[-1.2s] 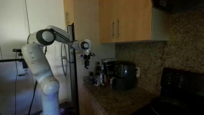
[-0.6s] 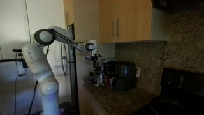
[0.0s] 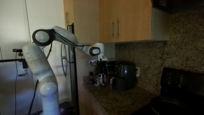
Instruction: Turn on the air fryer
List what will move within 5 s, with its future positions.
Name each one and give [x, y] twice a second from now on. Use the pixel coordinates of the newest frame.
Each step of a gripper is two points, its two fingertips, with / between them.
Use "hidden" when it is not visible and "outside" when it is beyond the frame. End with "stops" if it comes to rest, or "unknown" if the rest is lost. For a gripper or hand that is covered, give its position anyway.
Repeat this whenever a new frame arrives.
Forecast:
gripper: [100, 77]/[102, 74] [103, 74]/[106, 71] [103, 74]/[106, 70] [102, 75]/[106, 71] [102, 72]/[105, 68] [97, 64]/[101, 61] [97, 59]/[102, 57] [97, 57]/[102, 57] [101, 69]/[108, 69] [102, 71]/[109, 71] [106, 76]/[112, 75]

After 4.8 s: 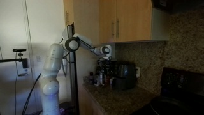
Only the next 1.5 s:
gripper: [104, 74]/[110, 74] [107, 76]/[113, 76] [106, 76]/[112, 75] [109, 76]/[115, 75]

